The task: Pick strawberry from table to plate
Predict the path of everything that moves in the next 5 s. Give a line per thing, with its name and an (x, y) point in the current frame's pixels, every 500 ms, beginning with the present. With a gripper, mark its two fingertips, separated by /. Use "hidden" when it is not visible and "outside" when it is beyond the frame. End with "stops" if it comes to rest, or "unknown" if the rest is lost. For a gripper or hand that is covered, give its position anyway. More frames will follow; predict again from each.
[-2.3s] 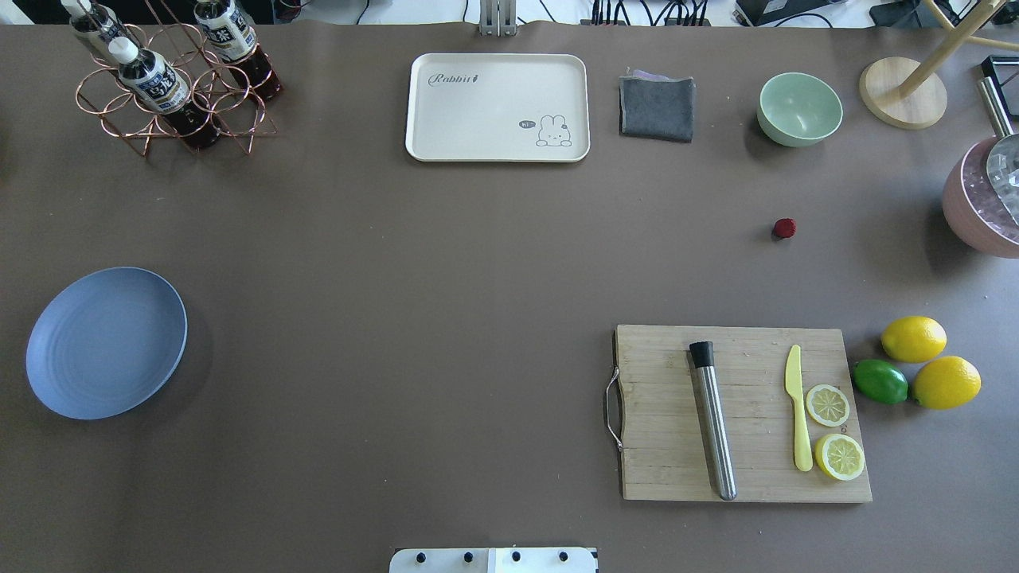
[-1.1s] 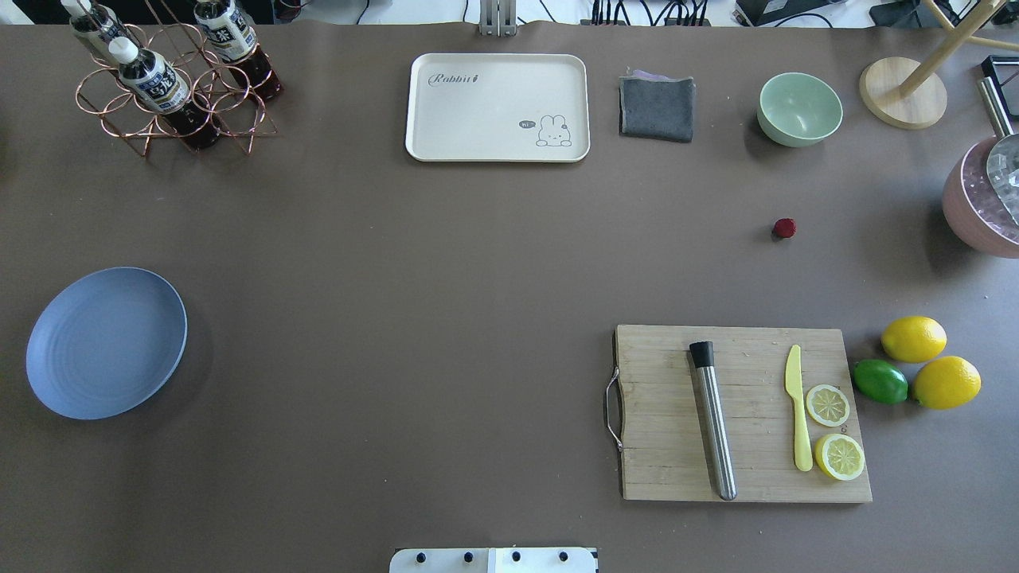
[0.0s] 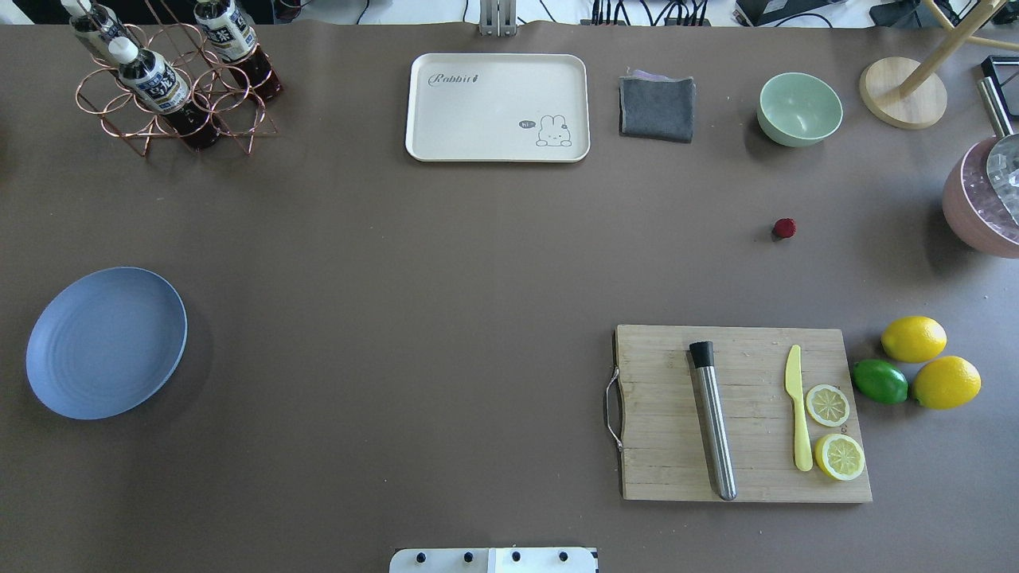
blue plate: (107, 342) (107, 342) (107, 342) (107, 342) (107, 342) (107, 342) (107, 342) (112, 344) (122, 343) (194, 276) (334, 239)
robot's left gripper: outside outside outside outside outside outside/(21, 288) (14, 313)/(52, 322) (36, 320)/(59, 326) (63, 323)/(64, 324) (124, 261)/(126, 260) (263, 227)/(265, 227)
robot's right gripper: outside outside outside outside (1009, 197)/outside (985, 204)/outside stops

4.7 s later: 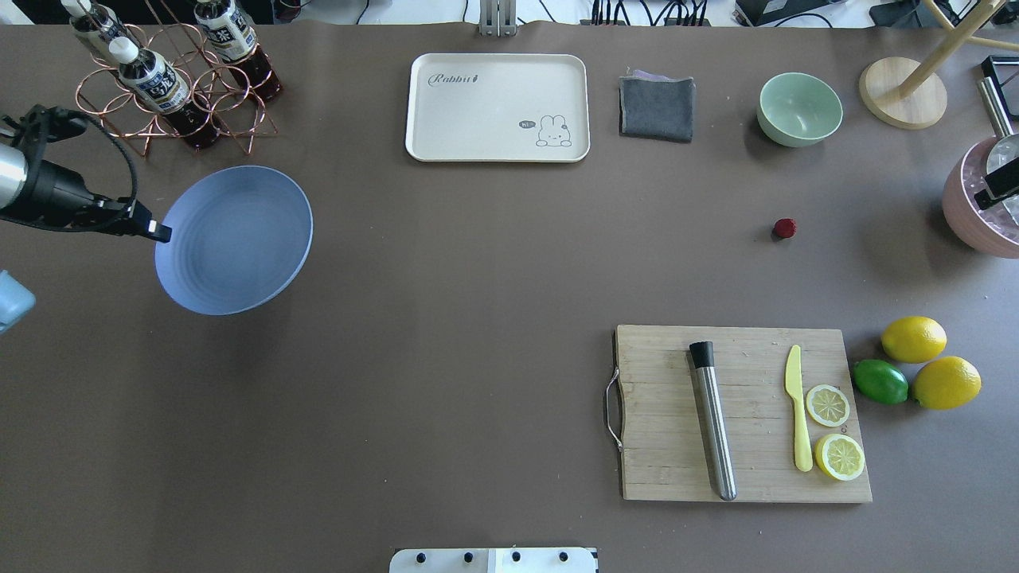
blue plate: (234, 240) (390, 239) (473, 248) (502, 263) (510, 271) stops
robot's left gripper: (170, 237)/(172, 237) (318, 233)/(319, 233) (408, 247)/(409, 247) (431, 265)/(433, 265) (426, 263)/(434, 262) (327, 239)/(382, 247) (140, 178)/(194, 201) outside/(21, 210) outside stops
robot's right gripper: (983, 204)/outside (983, 204)/outside (983, 204)/outside (982, 206)/outside (971, 206)/outside (929, 205)/(994, 200) (879, 201)/(944, 195) (839, 199)/(902, 197) (787, 207)/(841, 210) (767, 216)/(817, 219) (768, 223)/(803, 224)

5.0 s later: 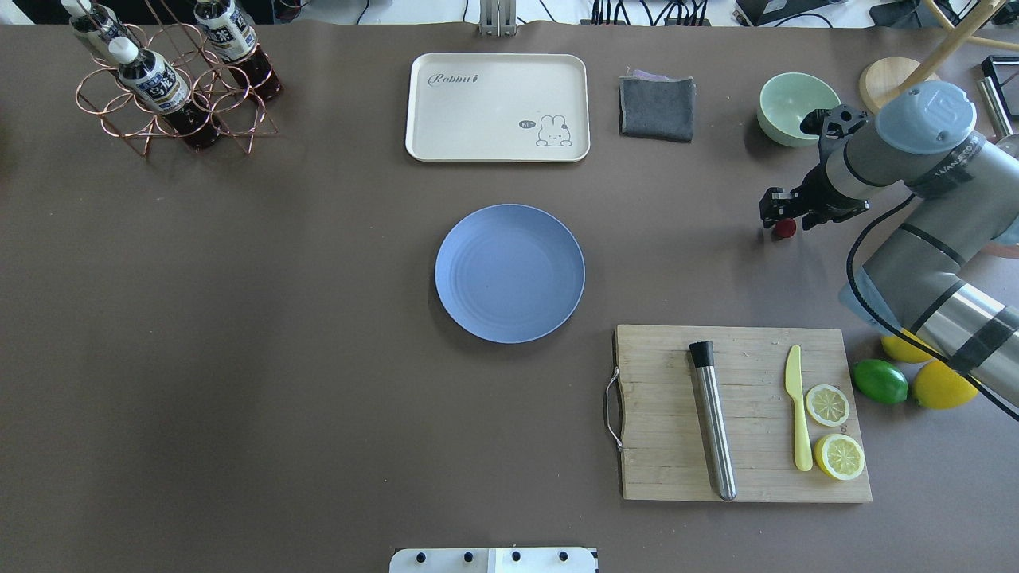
red strawberry: (783, 229) (762, 218) (689, 227) (607, 240) (535, 261) (517, 275) stops
robot's right gripper: (767, 222)/(806, 224) (756, 218)/(776, 220) (673, 199)/(692, 205) (574, 220)/(593, 229) (530, 253)/(548, 263) (499, 269)/(516, 278) (496, 271)/(523, 283) (493, 241)/(545, 263) (542, 183)/(597, 203) (681, 123)/(742, 134) (879, 116)/(948, 111)

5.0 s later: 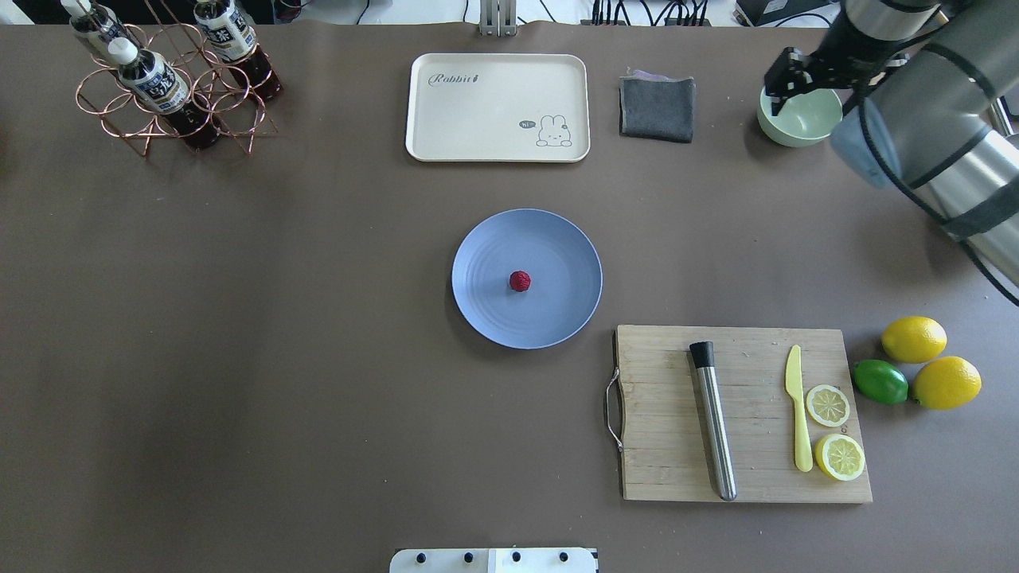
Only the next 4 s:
robot's right gripper: (864, 115)/(933, 111) outside outside outside stops

